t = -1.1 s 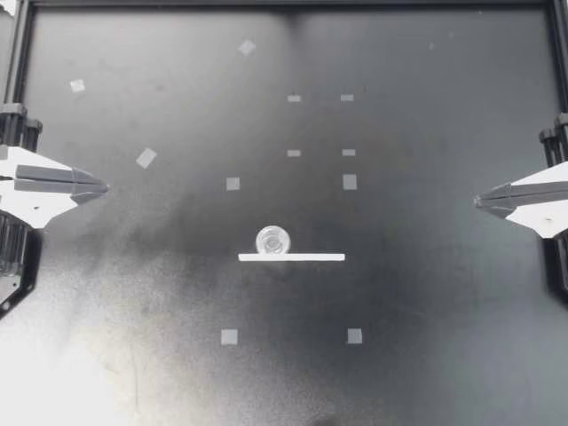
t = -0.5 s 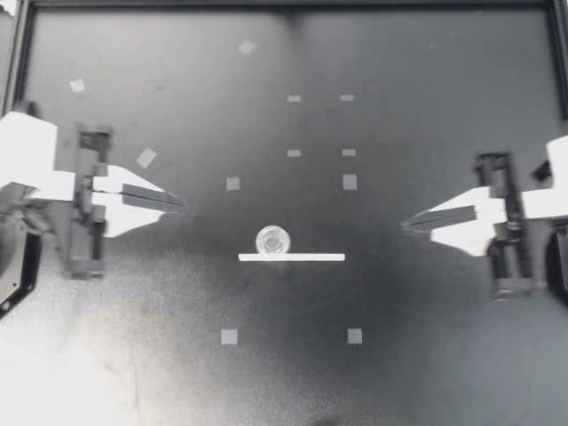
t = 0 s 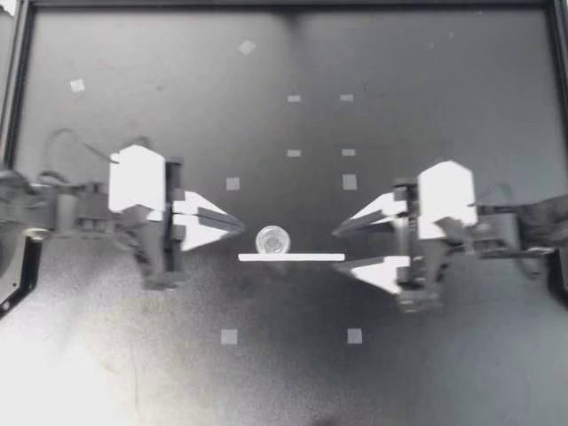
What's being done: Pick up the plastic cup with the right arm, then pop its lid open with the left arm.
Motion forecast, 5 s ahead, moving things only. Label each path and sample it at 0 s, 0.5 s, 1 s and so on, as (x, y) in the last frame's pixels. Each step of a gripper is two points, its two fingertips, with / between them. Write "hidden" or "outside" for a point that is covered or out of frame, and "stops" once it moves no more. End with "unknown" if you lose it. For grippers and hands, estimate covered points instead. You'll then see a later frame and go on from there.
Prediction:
clear plastic cup: (273, 242) (273, 242) (273, 242) (273, 243) (273, 245) (274, 248) (284, 242) (296, 234) (309, 240) (313, 251) (312, 246)
clear plastic lid: (272, 241) (273, 241) (272, 241) (268, 243) (262, 246) (262, 248) (275, 242) (290, 235) (308, 240) (313, 249) (277, 377)
left gripper: (245, 226)/(244, 230) (262, 237)/(261, 241) (262, 242)/(261, 246) (262, 244)/(261, 248) (263, 246)/(262, 249) (263, 246)/(262, 249) (260, 239)/(259, 252) (256, 230)/(255, 255) (284, 236)/(285, 238) (294, 248)/(291, 246) (273, 234)/(269, 269)
right gripper: (331, 233)/(333, 267) (301, 229)/(300, 261) (288, 226)/(286, 257) (279, 230)/(276, 259) (273, 232)/(269, 261) (269, 237)/(267, 261) (280, 230)/(280, 257) (294, 221)/(295, 253) (306, 226)/(309, 260) (307, 234)/(310, 271) (307, 233)/(305, 267)

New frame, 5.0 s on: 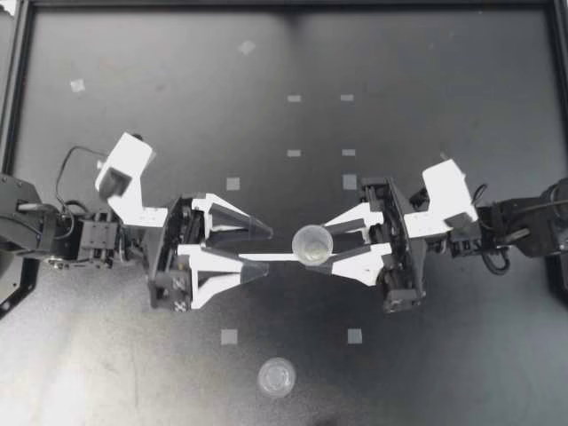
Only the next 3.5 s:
clear plastic lid: (277, 377) (263, 389) stops

